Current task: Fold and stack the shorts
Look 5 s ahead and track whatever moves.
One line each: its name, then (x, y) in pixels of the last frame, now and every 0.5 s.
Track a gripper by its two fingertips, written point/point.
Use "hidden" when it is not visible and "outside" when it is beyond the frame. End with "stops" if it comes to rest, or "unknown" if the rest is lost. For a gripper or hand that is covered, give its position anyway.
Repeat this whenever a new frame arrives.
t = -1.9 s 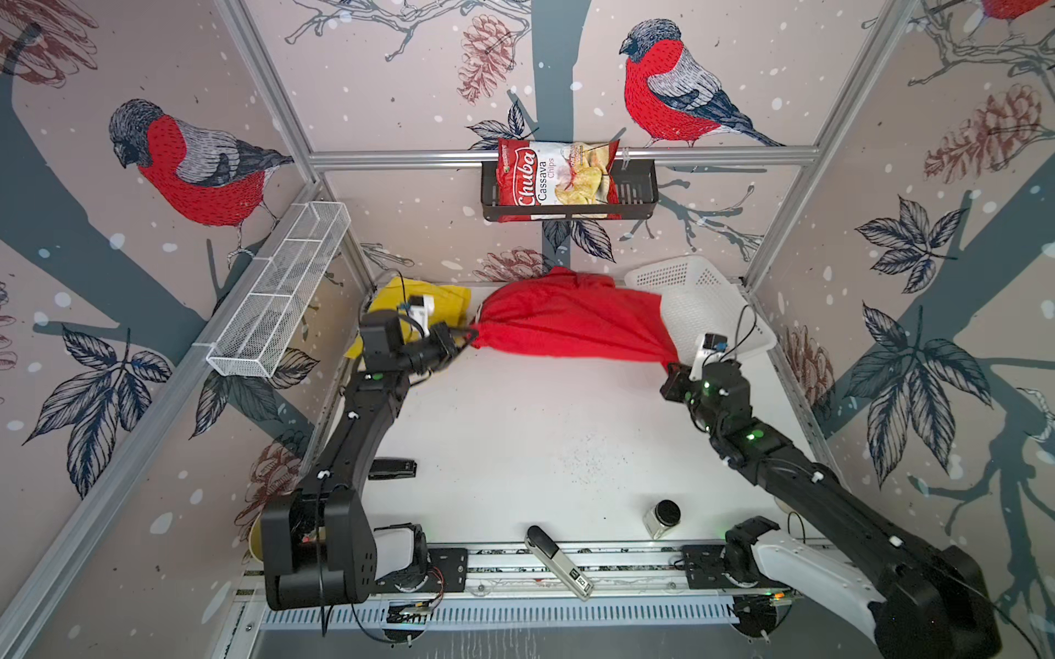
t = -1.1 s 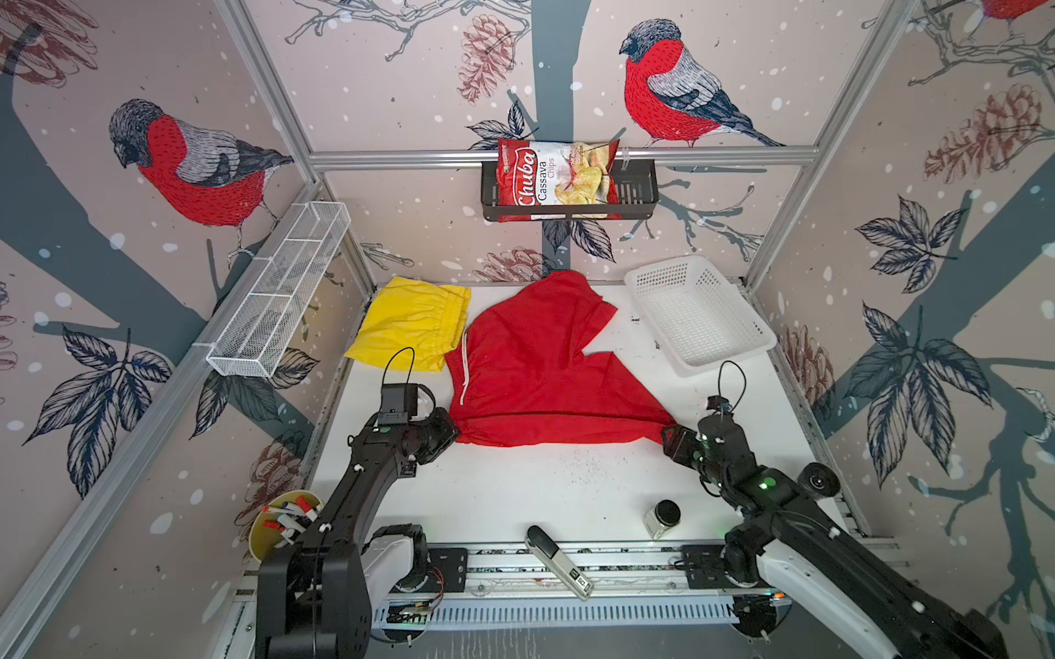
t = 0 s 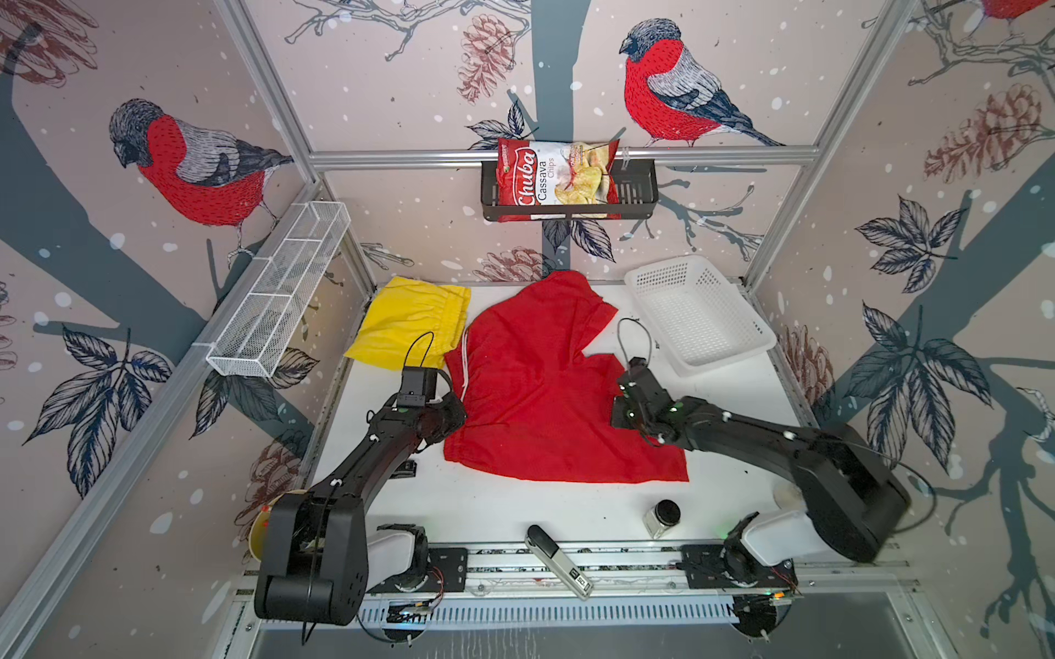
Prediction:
robot's left gripper: (461, 417)/(465, 414) (472, 424)/(473, 422) (473, 416)/(474, 415) (453, 428)/(454, 428) (443, 397)/(449, 392) (469, 359)/(473, 356) (471, 355)/(472, 354) (464, 358)/(464, 358) (482, 344)/(485, 342) (472, 381)/(477, 378) (475, 390)/(478, 388)
robot's right gripper: (618, 408)/(619, 408) (592, 389)/(594, 389) (640, 362)/(641, 362) (644, 336)/(646, 336) (574, 313)/(580, 313) (558, 329)/(564, 327) (586, 346)/(590, 346) (641, 382)/(642, 382) (647, 355)/(651, 356) (631, 340)/(645, 342) (624, 339)/(637, 342)

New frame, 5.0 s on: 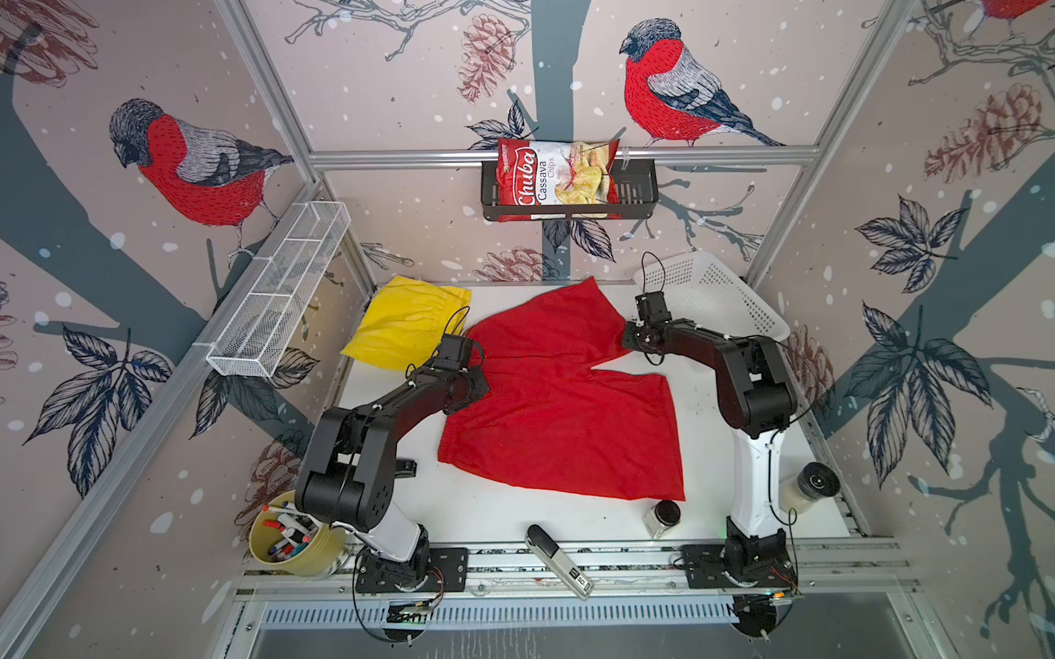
red shorts: (560, 400) (560, 400) (560, 400) (560, 400) (560, 402) (560, 404) (560, 404) (560, 403) (558, 400) (561, 387) (562, 373)
robot's left gripper: (475, 390)/(478, 388) (473, 395)/(475, 394) (470, 397)/(471, 396) (471, 391)/(473, 390) (472, 390)/(473, 389) (466, 395)/(474, 390) (447, 417)/(461, 409) (456, 471)/(478, 458) (462, 480)/(481, 469) (481, 458)/(483, 457) (481, 440)/(482, 439)
robot's right gripper: (624, 339)/(636, 341) (647, 345)/(648, 346) (627, 343)/(645, 345) (627, 341)/(628, 341) (653, 357)/(654, 357) (649, 346)/(670, 351) (652, 406)/(682, 414) (648, 477)/(680, 481) (645, 497)/(678, 499) (660, 470)/(663, 471) (670, 422)/(672, 423)

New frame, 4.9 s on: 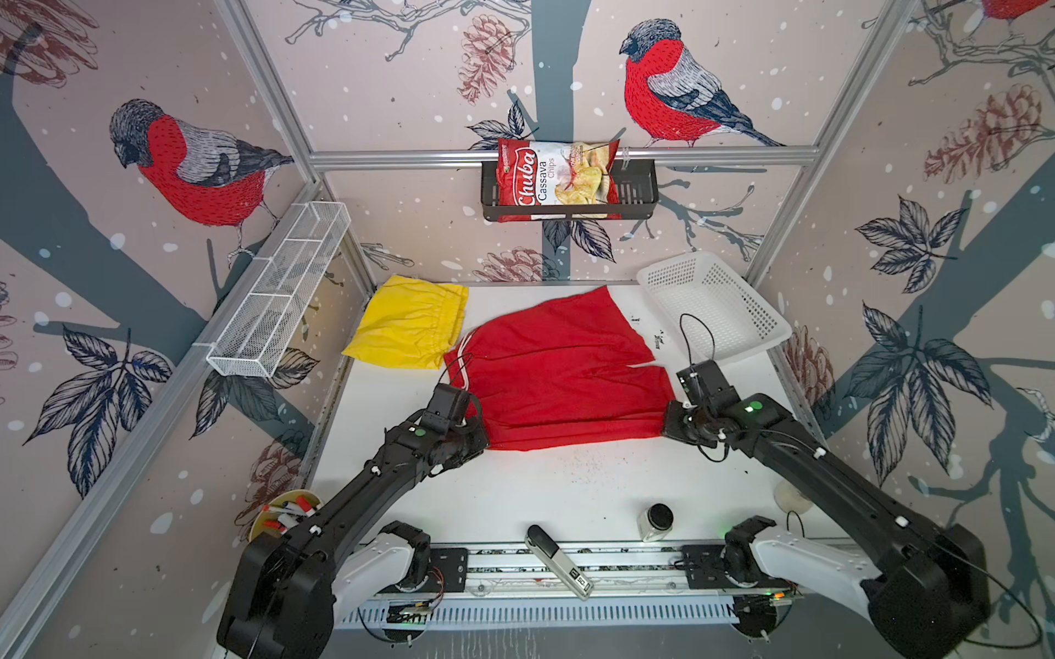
red shorts: (562, 374) (562, 369) (584, 372) (567, 379) (564, 377) (570, 362) stops
robot's left gripper: (482, 442)/(483, 441) (476, 421)/(477, 421) (467, 381)/(468, 380) (467, 387)/(468, 387) (470, 402)/(471, 401) (446, 426)/(452, 421) (441, 412)/(450, 405) (456, 384)/(474, 373) (468, 374)/(483, 362) (482, 367)/(483, 366) (483, 393)/(484, 392)
robot's right gripper: (668, 426)/(669, 426) (689, 407)/(690, 408) (674, 330)/(676, 331) (635, 316)/(637, 317) (608, 314)/(609, 315) (617, 311)/(618, 311) (594, 287)/(607, 290) (579, 303)/(601, 303) (599, 341)/(622, 344) (601, 342)/(621, 344) (566, 370)/(584, 369)

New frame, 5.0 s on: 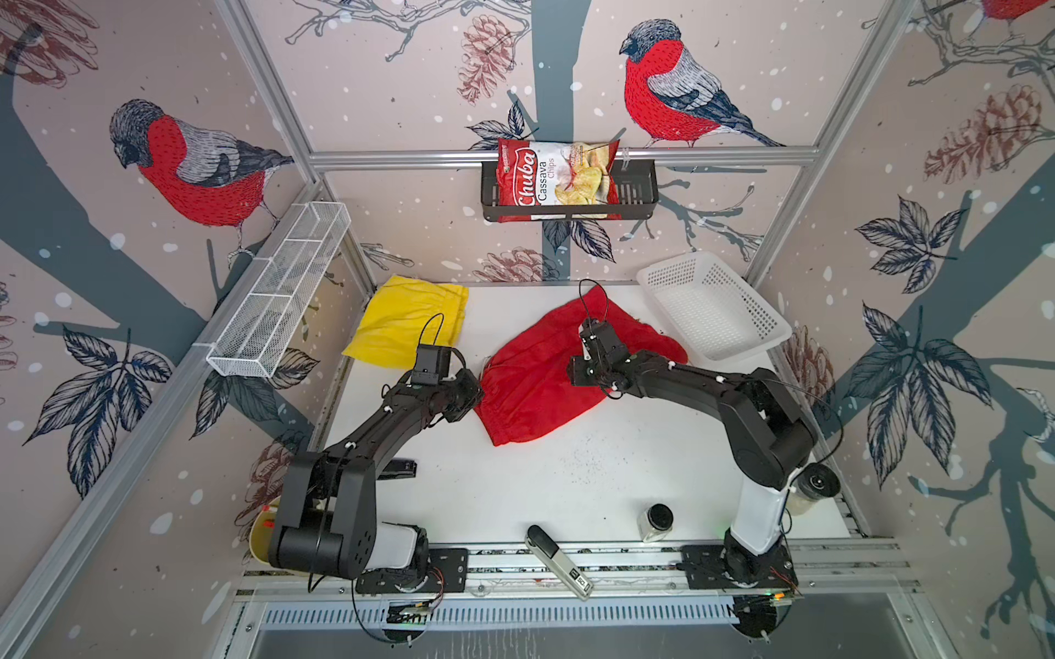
red shorts: (570, 364) (567, 369) (564, 369) (565, 370) (558, 378) (542, 397) (538, 405) (539, 405) (539, 405) (542, 401) (545, 395)
robot's left gripper: (483, 393)/(484, 392) (470, 417)/(471, 416) (457, 405)/(471, 390) (522, 400)/(531, 395) (503, 430)/(510, 426) (451, 431)/(460, 426) (456, 394)/(469, 388) (503, 387)/(520, 385) stops
robot's right gripper: (566, 370)/(584, 369) (552, 378)/(570, 375) (547, 381)/(565, 376) (595, 361)/(613, 362) (615, 359)/(633, 362) (604, 410)/(621, 412) (600, 369)/(621, 373) (553, 390)/(572, 388) (575, 374)/(576, 374) (592, 322)/(593, 322) (597, 321)/(598, 321)

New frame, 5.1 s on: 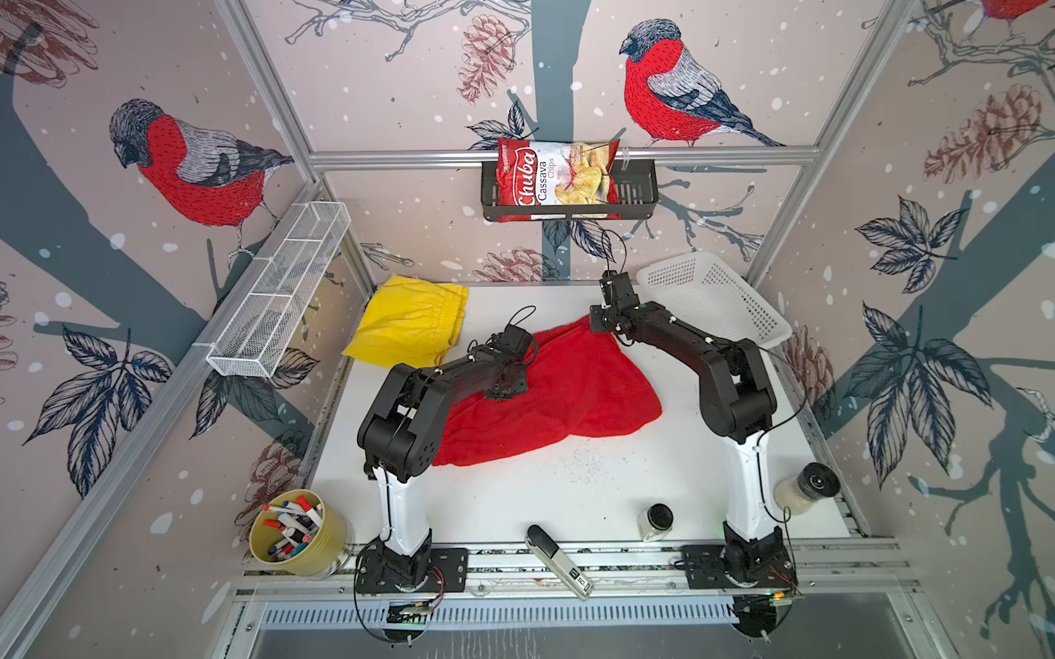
red shorts: (546, 394) (549, 389) (551, 387) (554, 386) (554, 383) (555, 378) (552, 366) (547, 367) (541, 369) (540, 371) (535, 393)
robot's left gripper: (501, 388)/(517, 385) (504, 347)/(530, 343) (529, 331)/(553, 333) (536, 337)/(553, 338) (538, 339)/(558, 340) (550, 340)/(551, 341) (546, 311)/(547, 311) (535, 307)/(536, 307) (526, 308)/(527, 308) (518, 316)/(522, 316) (531, 336)/(535, 336)
robot's right gripper: (599, 317)/(600, 317) (595, 311)/(596, 311) (602, 311)/(603, 311) (600, 310)/(601, 310) (599, 310)/(600, 310) (599, 306)/(600, 307) (609, 283)/(610, 283) (599, 266)/(601, 266) (593, 273)/(595, 274) (582, 316)/(596, 316) (595, 363)/(607, 364)

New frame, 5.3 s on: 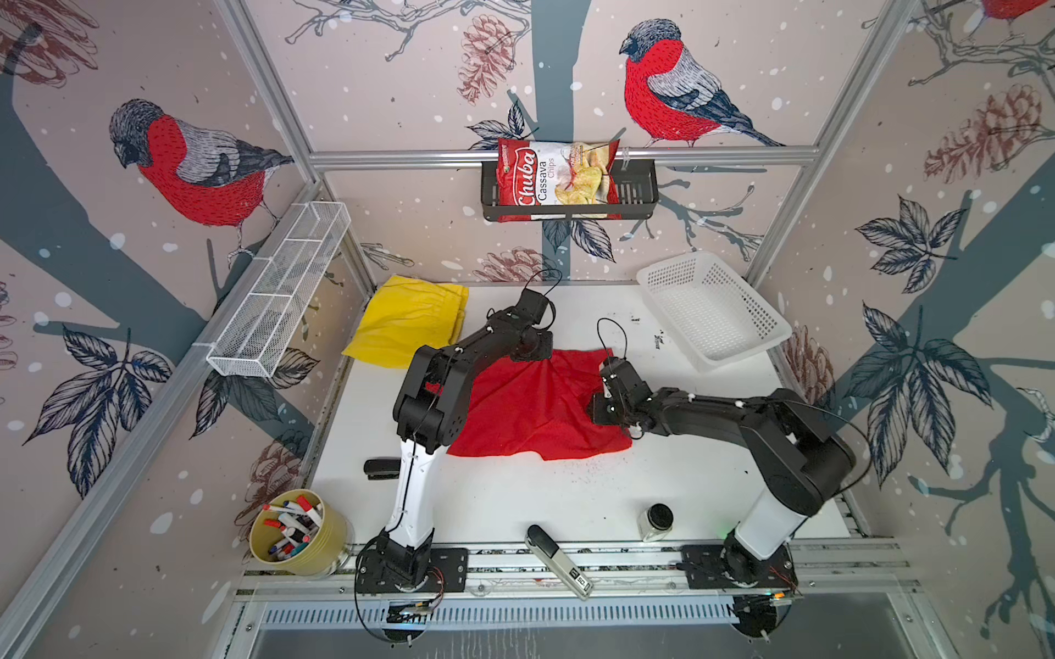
red shorts: (532, 405) (530, 405) (529, 405) (533, 400) (530, 392) (529, 390) (529, 390) (540, 389) stops
robot's left gripper: (540, 351)/(544, 351) (531, 339)/(555, 339) (464, 407)/(480, 402) (454, 408)/(467, 403) (453, 401)/(466, 395) (457, 388)/(477, 379) (447, 404)/(469, 394) (446, 415)/(466, 405) (480, 399)/(502, 390) (425, 373)/(462, 353) (386, 377)/(427, 353)
robot's right gripper: (587, 408)/(600, 409) (581, 390)/(602, 382) (576, 381)/(585, 377) (610, 339)/(611, 339) (610, 341)/(612, 341) (620, 355)/(644, 355) (607, 422)/(630, 427) (644, 420)/(646, 421) (653, 367)/(680, 376) (608, 331)/(654, 329) (476, 411)/(503, 380)

